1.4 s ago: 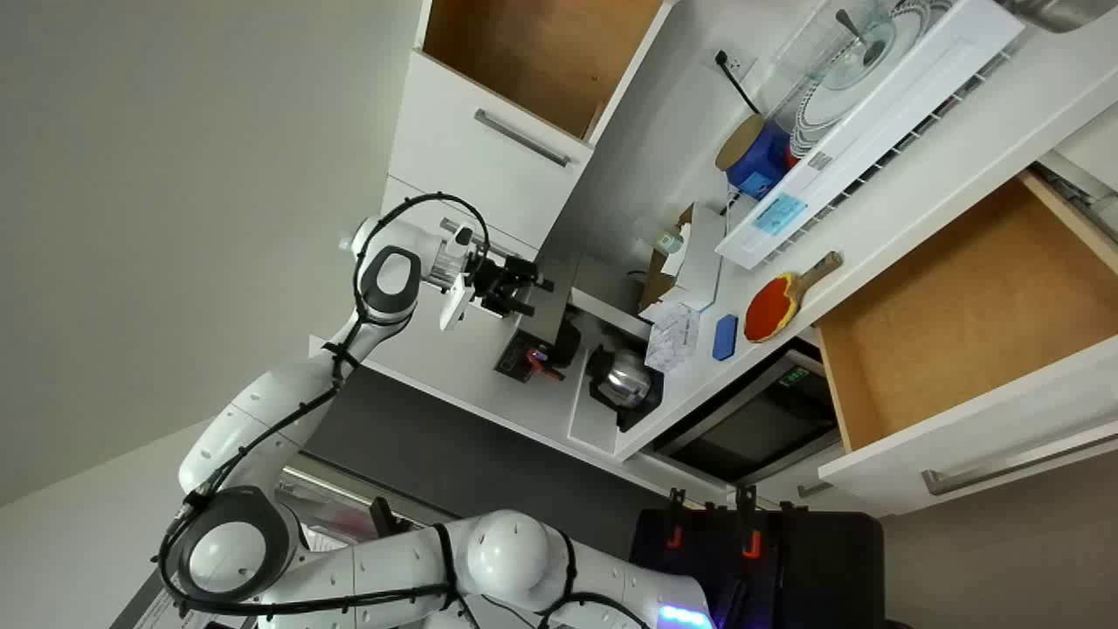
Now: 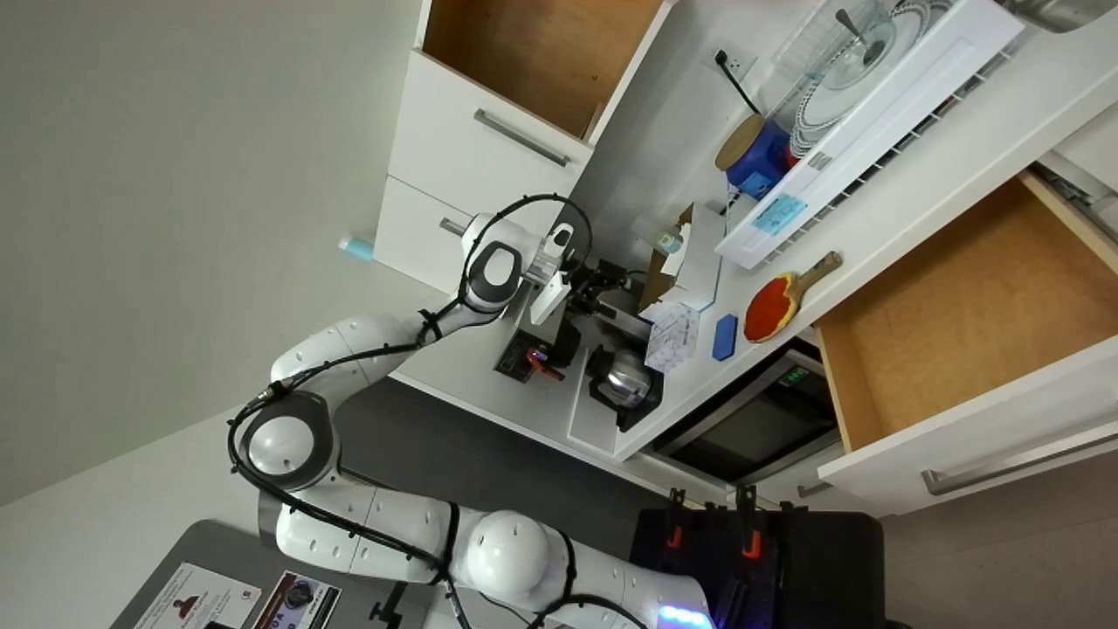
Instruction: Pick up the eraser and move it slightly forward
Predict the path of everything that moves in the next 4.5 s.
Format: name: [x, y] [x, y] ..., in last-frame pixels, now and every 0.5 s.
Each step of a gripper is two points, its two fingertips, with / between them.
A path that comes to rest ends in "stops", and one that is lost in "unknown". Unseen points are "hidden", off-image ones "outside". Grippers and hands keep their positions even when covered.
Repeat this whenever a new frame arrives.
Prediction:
blue eraser: [725, 337] [725, 337] [725, 337] [725, 337] [725, 337] [724, 338] [717, 331] [702, 312] [694, 301] [710, 307]
gripper: [637, 293]/[615, 314] [643, 295]/[620, 316] [682, 301]/[660, 323] [714, 310]/[693, 333] [725, 313]/[703, 336] [732, 320]/[714, 338] [730, 321]/[716, 334] [713, 299]/[699, 307] [707, 285]/[694, 286] [718, 292]/[704, 288]

